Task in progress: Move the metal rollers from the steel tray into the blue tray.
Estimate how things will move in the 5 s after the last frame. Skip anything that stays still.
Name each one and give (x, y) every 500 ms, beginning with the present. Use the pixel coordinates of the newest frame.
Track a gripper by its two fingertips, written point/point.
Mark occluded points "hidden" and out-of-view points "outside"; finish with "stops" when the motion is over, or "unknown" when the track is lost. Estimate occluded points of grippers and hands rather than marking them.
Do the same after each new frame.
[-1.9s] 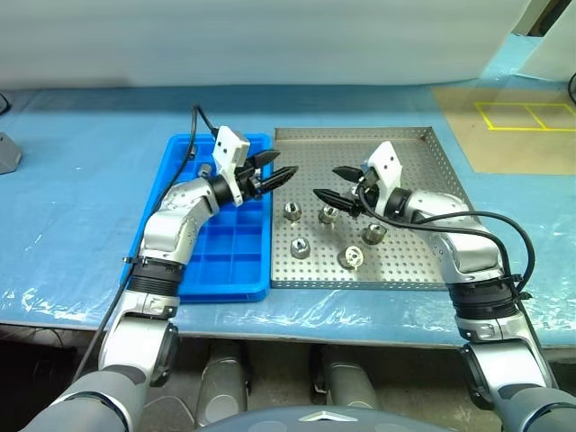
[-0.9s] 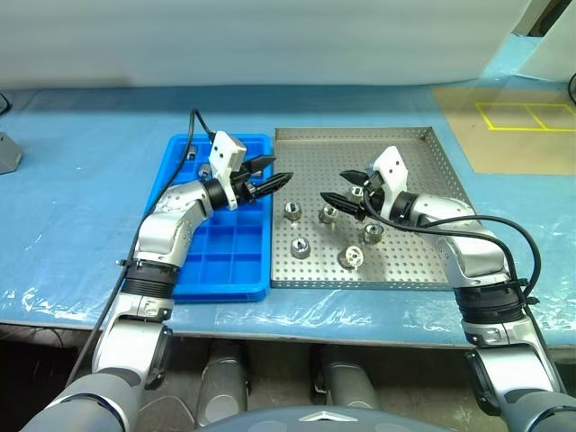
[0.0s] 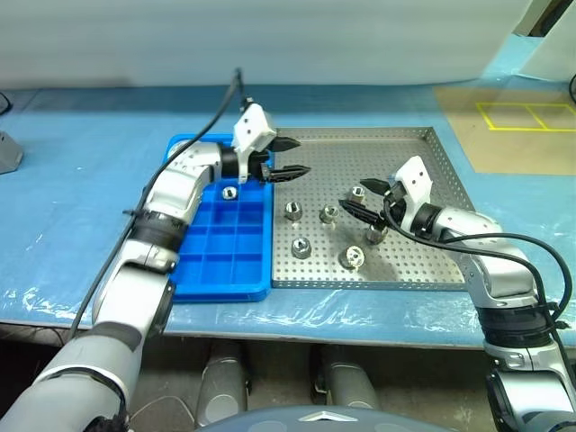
metal roller: (293, 212) (287, 212) (284, 213) (285, 212) (281, 207) (271, 184) (189, 178) (162, 220) (178, 229) stops
large metal roller: (352, 257) (347, 256) (344, 255) (344, 253) (344, 255) (343, 255) (356, 259) (371, 268) (367, 266) stops
metal roller: (301, 247) (296, 247) (293, 247) (294, 246) (294, 247) (292, 247) (304, 248) (323, 250) (319, 250) stops
metal roller: (375, 234) (369, 231) (364, 229) (365, 229) (365, 230) (363, 230) (379, 236) hidden hidden hidden hidden
metal roller: (356, 194) (350, 193) (346, 193) (346, 194) (346, 194) (345, 192) hidden hidden hidden hidden hidden
left gripper: (301, 144)/(311, 169) (294, 182)/(295, 204) (290, 206)/(284, 225) (290, 206)/(284, 224) (285, 201)/(282, 217) (276, 173)/(277, 193) (186, 168)/(202, 185) (159, 211)/(176, 226) (175, 220)/(191, 233) (207, 195)/(222, 216) (240, 171)/(254, 200)
right gripper: (359, 181)/(337, 200) (358, 187)/(335, 204) (358, 192)/(334, 209) (355, 195)/(332, 212) (354, 192)/(331, 210) (339, 177)/(317, 197) (254, 183)/(247, 212) (225, 193)/(221, 227) (238, 197)/(234, 229) (272, 188)/(264, 218) (305, 180)/(294, 207)

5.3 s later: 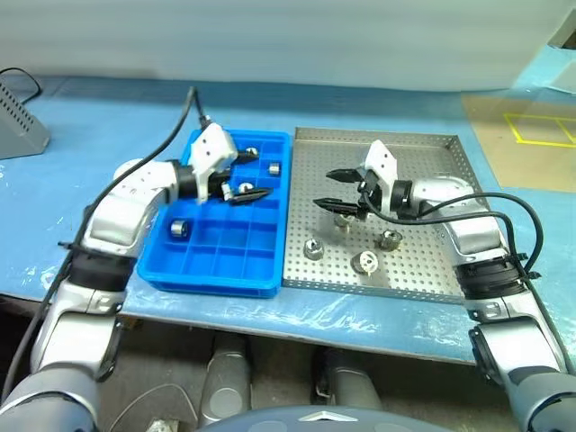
metal roller: (180, 229) (166, 236) (154, 243) (155, 243) (152, 244) (155, 242) (171, 233) (192, 222) hidden hidden (169, 234)
metal roller: (344, 219) (329, 215) (319, 212) (320, 212) (316, 208) (273, 190) (202, 173) (199, 193) (222, 204) (219, 206) (202, 210)
large metal roller: (364, 263) (353, 257) (343, 254) (344, 254) (342, 254) (346, 255) (359, 261) (374, 268) (370, 265) (368, 264) (357, 259)
metal roller: (313, 249) (302, 247) (293, 247) (294, 247) (292, 247) (295, 247) (308, 249) (325, 251) (320, 250) (317, 249) (305, 248)
metal roller: (390, 240) (375, 233) (364, 229) (365, 229) (363, 228) (367, 230) (380, 236) hidden hidden hidden (380, 235)
left gripper: (259, 157)/(273, 190) (300, 174)/(308, 204) (328, 201)/(331, 226) (326, 203)/(328, 224) (320, 201)/(322, 217) (274, 181)/(282, 198) (198, 164)/(214, 180) (194, 185)/(212, 200) (217, 193)/(232, 209) (236, 172)/(251, 195) (297, 174)/(303, 202)
right gripper: (326, 175)/(312, 201) (351, 181)/(333, 205) (379, 187)/(356, 207) (385, 190)/(360, 210) (381, 189)/(357, 209) (335, 177)/(317, 200) (268, 162)/(259, 191) (246, 172)/(241, 203) (259, 178)/(253, 207) (281, 169)/(271, 197) (335, 165)/(318, 190)

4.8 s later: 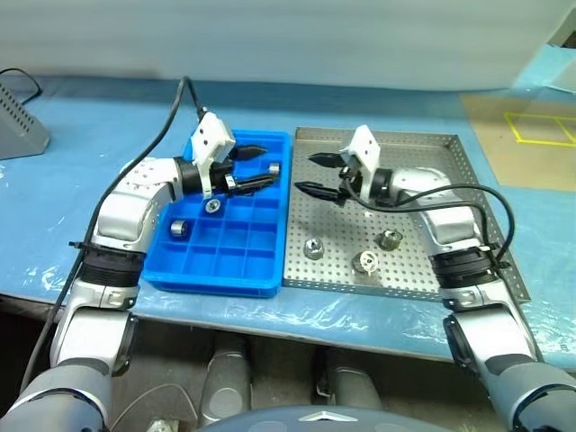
metal roller: (180, 229) (153, 243) (147, 247) (146, 249) (145, 251) (145, 251) (143, 253) hidden (195, 222) (192, 223) hidden
metal roller: (213, 206) (186, 217) (181, 219) (178, 220) (178, 221) (179, 222) hidden hidden (229, 203) (226, 203) (220, 205)
large metal roller: (365, 262) (344, 255) (339, 252) (337, 251) (333, 232) (330, 207) (301, 191) (221, 210) (202, 246) (205, 249) (206, 257)
metal roller: (313, 248) (293, 247) (289, 248) (287, 248) (285, 248) (284, 248) (286, 248) (305, 248) (320, 249) (321, 249) (315, 248)
metal roller: (390, 239) (364, 229) (359, 227) (356, 227) (356, 227) (358, 228) (361, 230) (385, 238) hidden (400, 247) (395, 243)
left gripper: (267, 149)/(279, 176) (342, 211)/(339, 240) (343, 230)/(337, 260) (345, 239)/(337, 271) (339, 221)/(337, 250) (333, 196)/(337, 224) (307, 179)/(312, 205) (224, 199)/(235, 221) (198, 236)/(218, 254) (200, 237)/(217, 255) (214, 204)/(232, 240)
right gripper: (308, 158)/(293, 184) (376, 177)/(355, 201) (386, 193)/(360, 214) (389, 195)/(363, 215) (381, 206)/(358, 227) (372, 218)/(351, 242) (346, 215)/(330, 243) (287, 194)/(281, 227) (265, 201)/(265, 233) (265, 199)/(265, 231) (282, 198)/(277, 229)

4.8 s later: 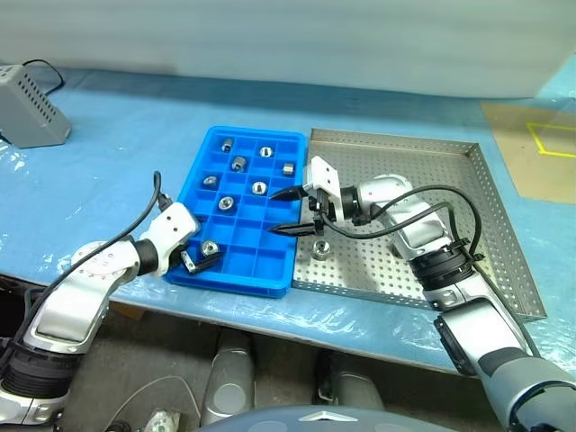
metal roller: (226, 203) (211, 207) hidden hidden hidden hidden hidden (213, 207) (215, 206) (215, 206) hidden
large metal roller: (210, 249) (201, 267) (195, 268) (191, 270) (193, 270) (198, 267) (201, 265) (203, 264) (204, 263) (202, 265) (197, 268)
metal roller: (321, 249) (306, 246) (300, 245) (296, 245) (298, 242) (298, 237) (279, 217) (261, 197) (263, 207) (261, 211) (257, 212)
metal roller: (400, 247) (387, 238) hidden hidden hidden hidden hidden hidden (387, 239) (386, 237) (381, 234)
left gripper: (205, 219)/(224, 255) (228, 183)/(244, 217) (248, 204)/(261, 239) (255, 220)/(266, 256) (245, 224)/(257, 260) (233, 214)/(249, 248) (217, 206)/(236, 238) (201, 199)/(222, 229) (209, 197)/(229, 228) (232, 194)/(250, 224) (244, 198)/(260, 230)
right gripper: (268, 198)/(266, 229) (301, 198)/(293, 229) (312, 217)/(302, 244) (310, 231)/(300, 257) (298, 233)/(290, 255) (291, 229)/(284, 248) (273, 209)/(267, 228) (255, 188)/(249, 208) (274, 177)/(266, 200) (318, 170)/(307, 194) (342, 194)/(331, 213)

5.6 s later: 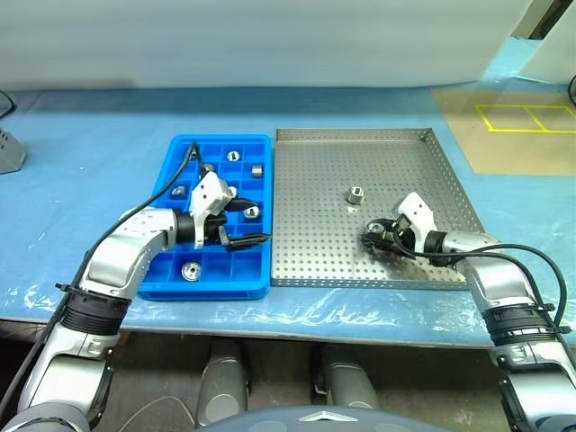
metal roller: hidden hidden hidden (187, 225) (188, 227) hidden (164, 239) hidden (161, 239) (169, 234) (180, 229)
metal roller: hidden (201, 212) (211, 208) (223, 205) (224, 204) (210, 209) hidden hidden (198, 212) (206, 209) (217, 206)
large metal roller: (191, 271) (191, 270) (200, 266) (210, 261) (211, 259) (199, 266) (192, 270) (191, 270) (189, 271) (196, 268) (205, 263)
metal roller: (252, 212) (253, 213) (262, 212) (272, 211) (274, 211) (261, 212) (253, 212) (252, 212) (251, 212) (258, 212) (267, 211)
metal roller: (375, 230) (340, 209) (292, 219) (260, 248) (266, 260) (254, 266) (247, 267) (246, 267) (244, 267) (251, 266) (259, 264)
metal roller: (356, 195) hidden hidden (381, 202) (382, 202) (365, 198) (357, 196) (356, 195) (338, 189) (308, 200) (276, 216)
left gripper: (258, 204)/(271, 236) (230, 202)/(246, 234) (213, 217)/(232, 250) (209, 231)/(232, 264) (217, 221)/(237, 254) (233, 203)/(249, 235) (242, 199)/(257, 231) (243, 201)/(258, 233) (227, 194)/(245, 224) (215, 199)/(235, 229) (204, 209)/(226, 239)
right gripper: (371, 221)/(360, 237) (334, 201)/(324, 218) (281, 213)/(277, 233) (248, 238)/(248, 261) (260, 230)/(259, 257) (334, 178)/(320, 197) (358, 176)/(340, 188) (361, 185)/(345, 197) (341, 182)/(327, 195) (310, 185)/(299, 204) (277, 191)/(269, 217)

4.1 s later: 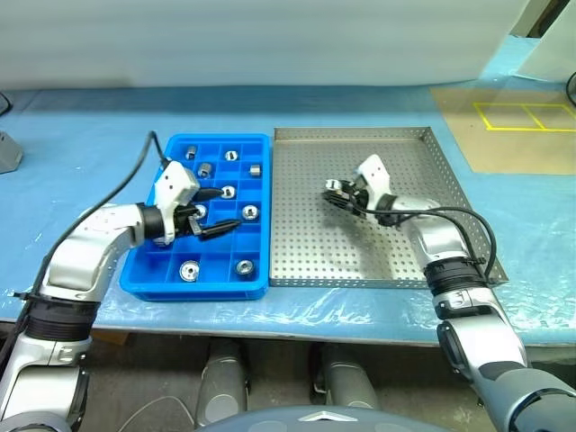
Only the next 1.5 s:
metal roller: (161, 239) (171, 233) (182, 228) (191, 223)
metal roller: (198, 212) (208, 209) (219, 206) (228, 203)
large metal roller: (189, 271) (198, 267) (206, 263) (214, 259)
metal roller: (250, 212) (260, 211) (269, 210) (277, 210)
metal roller: (244, 267) (252, 266) (261, 264) (268, 263)
metal roller: (333, 187) (301, 203) (270, 219) (247, 231)
left gripper: (223, 192)/(242, 221) (213, 201)/(233, 231) (202, 211)/(225, 241) (199, 212)/(223, 240)
right gripper: (337, 181)/(322, 194) (303, 186)/(293, 207) (270, 192)/(263, 219) (252, 181)/(245, 212)

